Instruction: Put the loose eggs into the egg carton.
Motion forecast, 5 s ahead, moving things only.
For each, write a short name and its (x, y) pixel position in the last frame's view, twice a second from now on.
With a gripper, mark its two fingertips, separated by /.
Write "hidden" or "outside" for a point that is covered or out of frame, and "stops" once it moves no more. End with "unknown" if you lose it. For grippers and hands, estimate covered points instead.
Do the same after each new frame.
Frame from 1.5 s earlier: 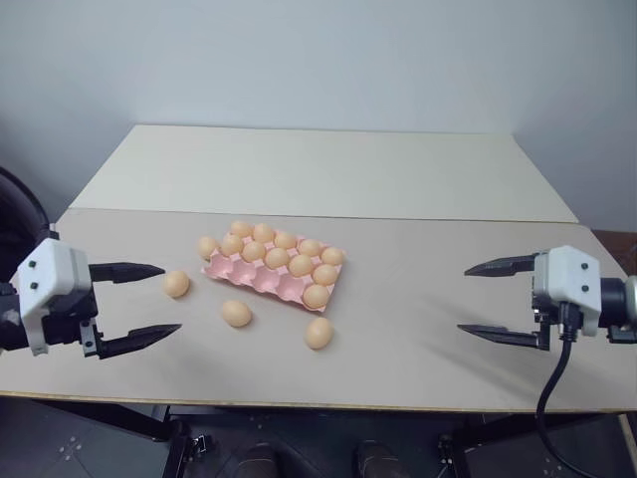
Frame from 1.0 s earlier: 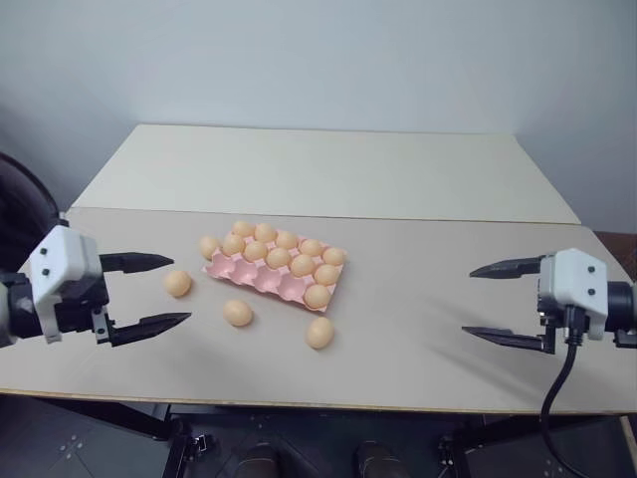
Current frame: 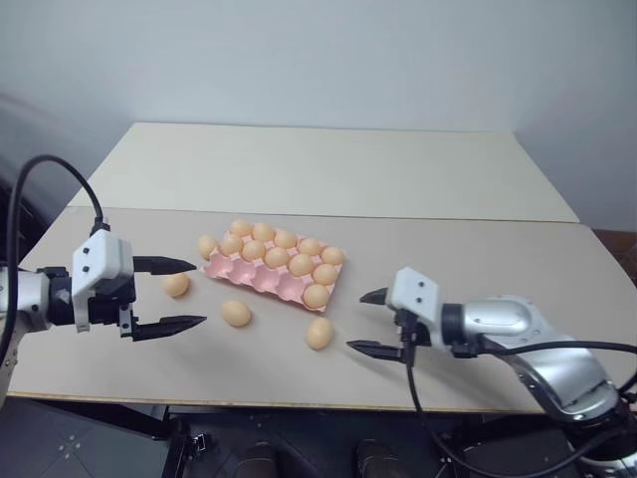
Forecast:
brown egg: (318, 333) (318, 332) (317, 332) (327, 337) (295, 272) (287, 277) (281, 288) (283, 287) (281, 287) hidden (281, 288)
left gripper: (197, 267)/(207, 318) (198, 271)/(209, 321) (199, 276)/(211, 324) (192, 281)/(205, 328) (155, 284)/(172, 328) (151, 283)/(169, 328) (151, 283)/(170, 328) (146, 289)/(164, 333) (143, 294)/(161, 338) (140, 298)/(159, 343) (138, 300)/(157, 344)
right gripper: (359, 300)/(346, 343) (343, 307)/(326, 345) (326, 314)/(306, 347) (335, 323)/(317, 350) (300, 255)/(286, 289) (286, 254)/(278, 293) (275, 257)/(272, 302) (296, 273)/(286, 322) (317, 294)/(307, 343) (277, 294)/(257, 336) (241, 297)/(220, 341)

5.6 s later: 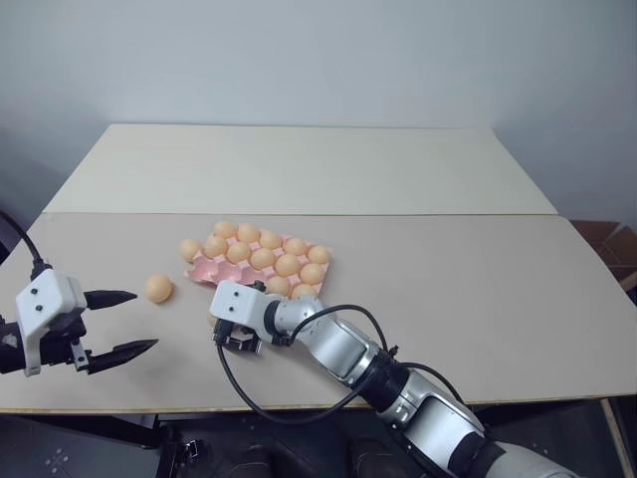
brown egg: (223, 318) (224, 300) (226, 277) (241, 274) (253, 277) (259, 278) stops
brown egg: (158, 289) (156, 289) (156, 289) (159, 288) (163, 286) (167, 284) (169, 283) (167, 284) (159, 279) (161, 271) (199, 270)
left gripper: (137, 296)/(159, 340) (139, 296)/(160, 339) (140, 296)/(160, 339) (142, 295)/(163, 339) (144, 297)/(165, 340) (135, 289)/(161, 327) (124, 269)/(163, 292) (153, 270)/(188, 284) (149, 267)/(179, 278) (154, 256)/(182, 269) (197, 247)/(218, 267)
right gripper: (228, 305)/(214, 334) (230, 287)/(218, 313) (234, 263)/(223, 290) (264, 255)/(251, 289) (296, 252)/(280, 295) (340, 270)/(327, 317) (352, 268)/(338, 316) (354, 268)/(337, 314) (359, 272)/(340, 316) stops

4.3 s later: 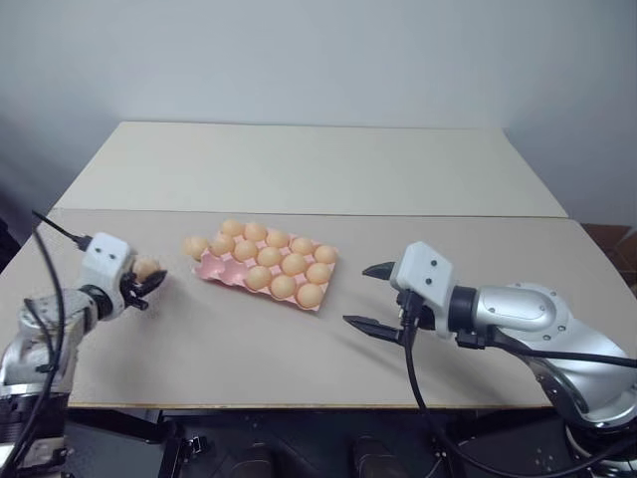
brown egg: (282, 287) (284, 286) (287, 286) (287, 286) (286, 286) (287, 286) (287, 286) (290, 285) (299, 283) stops
brown egg: (258, 278) (260, 277) (262, 276) (262, 276) (261, 277) (262, 277) (262, 277) (265, 276) (275, 272) stops
brown egg: (146, 271) (184, 270) (221, 270) (235, 270) (234, 270) (236, 269) (237, 269) (240, 268) (250, 263) stops
pink egg carton: (268, 266) (270, 265) (273, 265) (273, 265) (272, 266) (273, 265) (273, 265) (276, 264) (286, 261) (292, 261) (291, 261)
left gripper: (136, 259)/(167, 270) (180, 251)/(204, 268) (223, 242)/(240, 266) (217, 241)/(235, 267) (162, 252)/(187, 276) (125, 252)/(155, 273) (158, 247)/(184, 271) (185, 241)/(206, 270) (196, 235)/(219, 263) (198, 233)/(226, 253) (190, 233)/(215, 250)

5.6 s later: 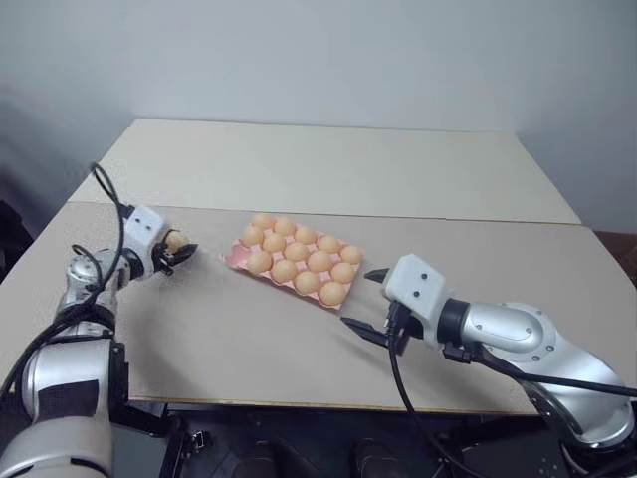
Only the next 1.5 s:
brown egg: (176, 243) (209, 245) (229, 245) (232, 255)
left gripper: (171, 230)/(198, 245) (218, 234)/(231, 247) (233, 228)/(246, 245) (216, 212)/(234, 237)

